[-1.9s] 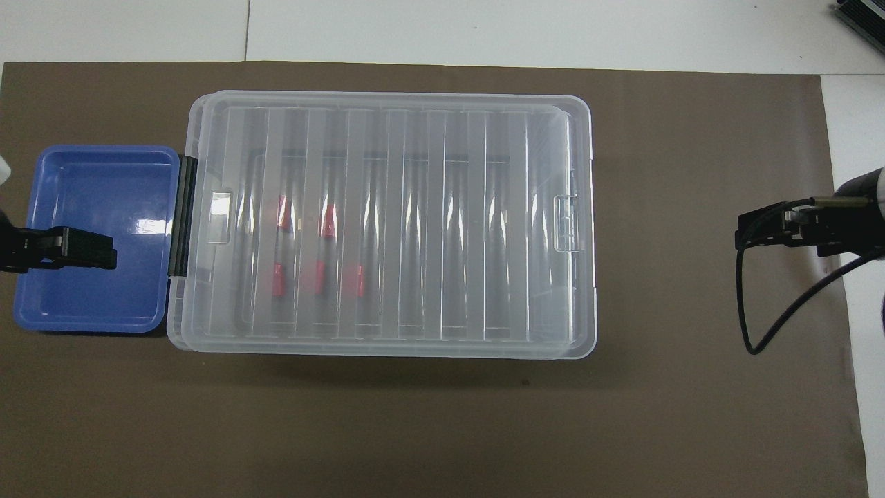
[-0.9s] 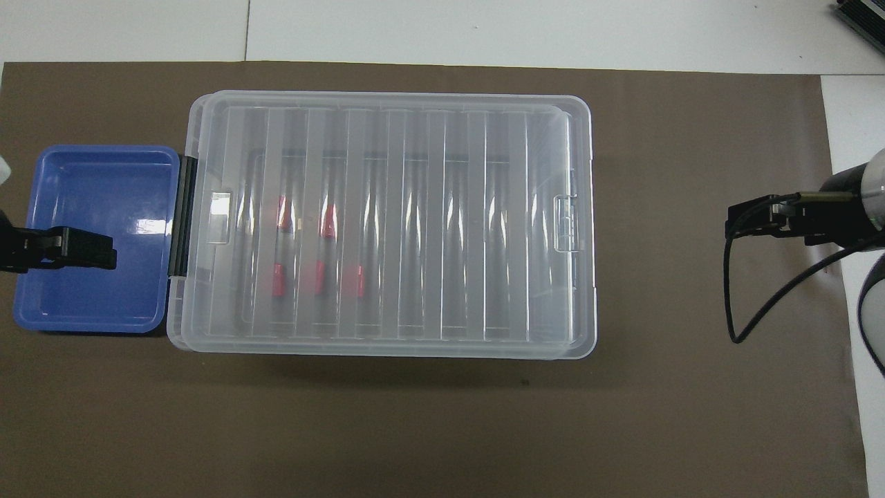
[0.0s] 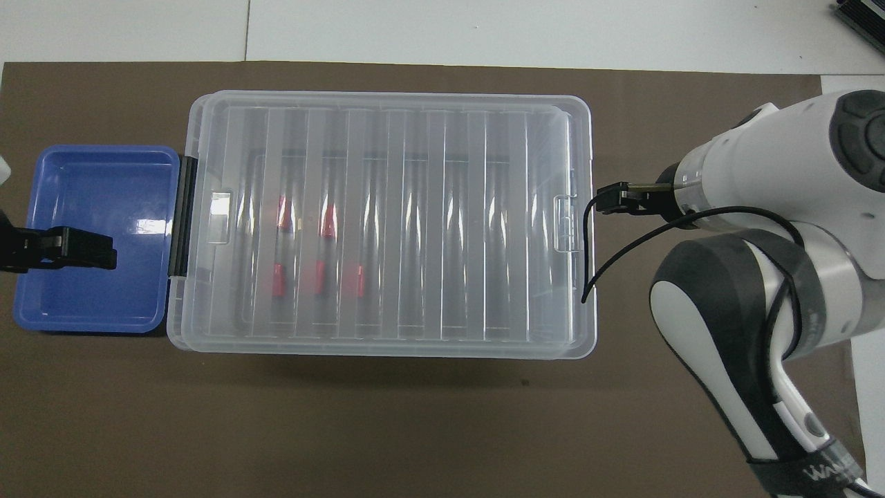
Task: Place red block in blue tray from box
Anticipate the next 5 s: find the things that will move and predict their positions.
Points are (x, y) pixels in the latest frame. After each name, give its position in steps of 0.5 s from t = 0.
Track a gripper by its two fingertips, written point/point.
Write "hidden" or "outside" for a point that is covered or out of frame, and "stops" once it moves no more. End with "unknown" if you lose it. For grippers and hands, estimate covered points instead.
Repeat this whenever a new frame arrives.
clear plastic box lid: (390, 224) (390, 224) (390, 224) (390, 224) (427, 224) (462, 226) (472, 227) (473, 227) (475, 228) (501, 227) (540, 228)
robot's left gripper: (106, 258)/(23, 263) (106, 258)/(23, 263) (106, 258)/(23, 263) (106, 258)/(23, 263) (106, 258)/(23, 263) (112, 258)/(28, 263) (146, 233)/(64, 248) (167, 218)/(89, 235) (173, 215)/(97, 231) (194, 201)/(123, 216) (273, 187)/(212, 199)
robot's right gripper: (669, 210)/(607, 205) (638, 212)/(580, 206) (628, 218)/(572, 212) (647, 218)/(591, 215) (674, 212)/(618, 213) (705, 213)/(650, 219) (708, 218)/(654, 225) (704, 232)/(648, 239) (713, 242)/(659, 251) (743, 235)/(691, 249) (779, 232)/(729, 251)

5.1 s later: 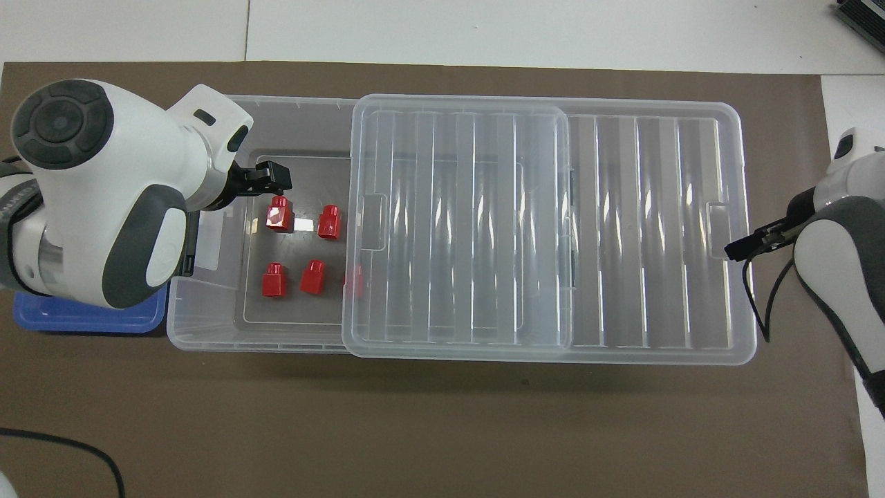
red block: (279, 216) (279, 216) (279, 216) (279, 216) (279, 216) (279, 216) (282, 216) (277, 213) (252, 208) (152, 209) (46, 210)
robot's left gripper: (275, 185)/(215, 197) (287, 197)/(232, 208) (302, 211)/(251, 220) (307, 215)/(258, 221) (296, 213)/(247, 216) (302, 213)/(255, 216) (290, 214)/(272, 215) (287, 212)/(268, 213) (266, 206)/(245, 208) (175, 204)/(149, 207) (42, 209)/(15, 210)
robot's right gripper: (783, 232)/(733, 251) (790, 233)/(740, 253) (787, 239)/(729, 254) (793, 247)/(723, 244) (824, 235)/(747, 227) (833, 237)/(756, 228) (836, 231)/(759, 222) (827, 239)/(751, 231) (826, 247)/(750, 238) (827, 248)/(750, 239) (814, 238)/(766, 231)

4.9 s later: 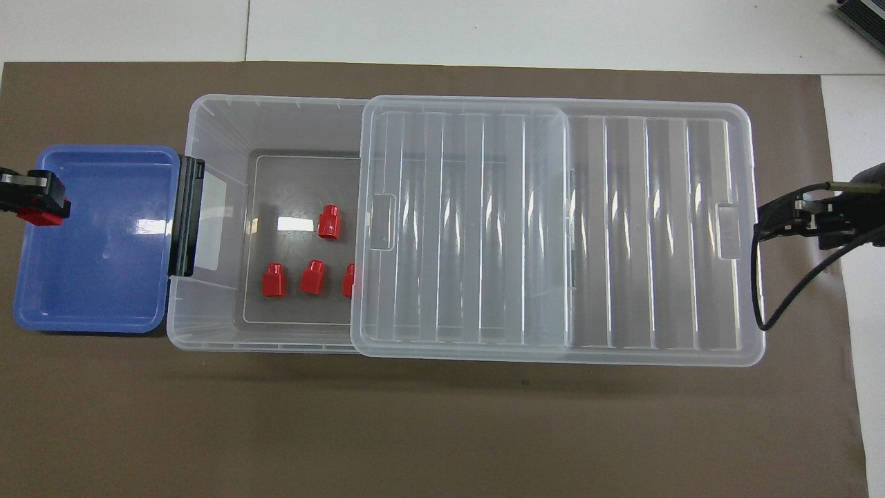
clear plastic box lid: (556, 230) (556, 230) (556, 230) (556, 230) (556, 230) (556, 230) (556, 230) (549, 230) (512, 228) (483, 227) (438, 225)
red block: (44, 209) (50, 212) (57, 217) (74, 227) (100, 240) (109, 239) (108, 231) (116, 228) stops
robot's left gripper: (64, 208)/(37, 208) (72, 209)/(47, 210) (67, 221)/(44, 221) (87, 232)/(66, 232) (122, 249)/(103, 249) (109, 238)/(90, 237) (115, 233)/(97, 233) (123, 229)/(105, 229) (130, 228)/(97, 229) (138, 228)/(89, 228) (96, 221)/(41, 221)
robot's right gripper: (823, 242)/(755, 233) (795, 227)/(790, 226) (784, 225)/(784, 224) (770, 224)/(770, 224) (761, 223)/(760, 223) (765, 219)/(764, 219) (768, 218)/(767, 217) (758, 217)/(757, 217) (720, 221)/(719, 221) (678, 228)/(677, 228) (648, 233)/(648, 233)

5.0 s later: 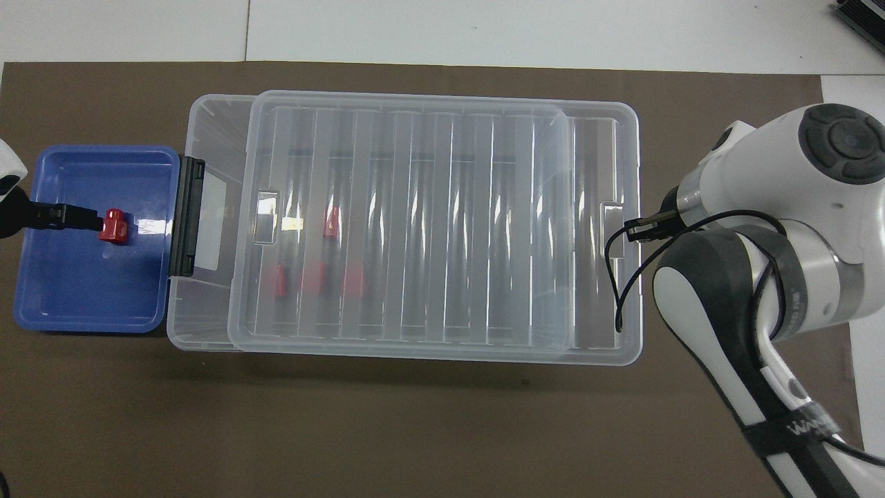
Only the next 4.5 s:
clear plastic box lid: (438, 225) (411, 225) (393, 224) (379, 224) stops
robot's left gripper: (96, 221)/(41, 221) (34, 250)/outside (58, 236)/outside (58, 229)/outside (106, 237)/(27, 230) (106, 239)/(28, 231) (130, 237)/(53, 227) (125, 232)/(48, 224) (139, 224)/(62, 214) (137, 212)/(60, 203)
robot's right gripper: (648, 233)/(648, 233) (618, 240)/(618, 240) (600, 245)/(599, 245) (590, 248)/(589, 249) (590, 249)/(589, 249) (663, 245)/(663, 245) (757, 228)/(752, 228) (836, 221)/(775, 215) (857, 241)/(778, 233) (854, 241)/(776, 233)

